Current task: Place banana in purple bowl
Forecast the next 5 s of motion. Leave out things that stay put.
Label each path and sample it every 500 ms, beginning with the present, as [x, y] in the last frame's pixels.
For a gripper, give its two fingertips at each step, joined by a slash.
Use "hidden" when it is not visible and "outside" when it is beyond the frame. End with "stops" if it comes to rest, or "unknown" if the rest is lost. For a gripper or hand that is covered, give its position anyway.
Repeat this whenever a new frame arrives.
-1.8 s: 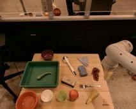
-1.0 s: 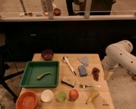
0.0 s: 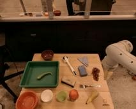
robot's right gripper: [105, 79]/[101, 64] [105, 80]/[101, 64] [104, 88]/[93, 73] [102, 94]/[88, 81] [101, 95]/[88, 82] [102, 96]/[88, 84] [102, 101]/[90, 87] [101, 102]/[89, 88] [100, 102]/[89, 89] [97, 99]/[92, 94] [96, 97]/[96, 96]

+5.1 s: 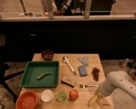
yellow banana: [94, 98] [93, 93] [92, 92] [91, 89] [88, 83] [83, 76] [78, 71] [74, 69] [73, 68] [72, 65] [66, 60]
robot's right gripper: [97, 97]/[96, 96] [95, 91]/[95, 90] [95, 90]/[94, 89] [94, 89]/[93, 88] [91, 79]/[90, 79] [86, 73]/[85, 73] [80, 70]/[79, 69] [76, 68]/[76, 67] [76, 68]/[76, 67] [74, 64]/[74, 63] [69, 59]/[69, 58]

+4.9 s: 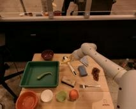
yellow banana: [67, 61] [64, 58] [60, 56] [57, 55] [52, 53] [51, 53] [50, 53] [48, 53] stops
robot's right gripper: [70, 60]/[69, 59] [66, 57]/[66, 56] [63, 54]/[62, 53] [59, 54]/[59, 53] [55, 52]/[55, 52] [53, 52]/[53, 51] [52, 52]/[52, 51] [51, 52]/[51, 52] stops

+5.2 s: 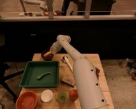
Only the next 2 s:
robot's right gripper: [51, 53]/[50, 52] [51, 53]/[50, 52] [50, 52]/[49, 51] [51, 53]/[49, 51] [52, 56]/[47, 48]

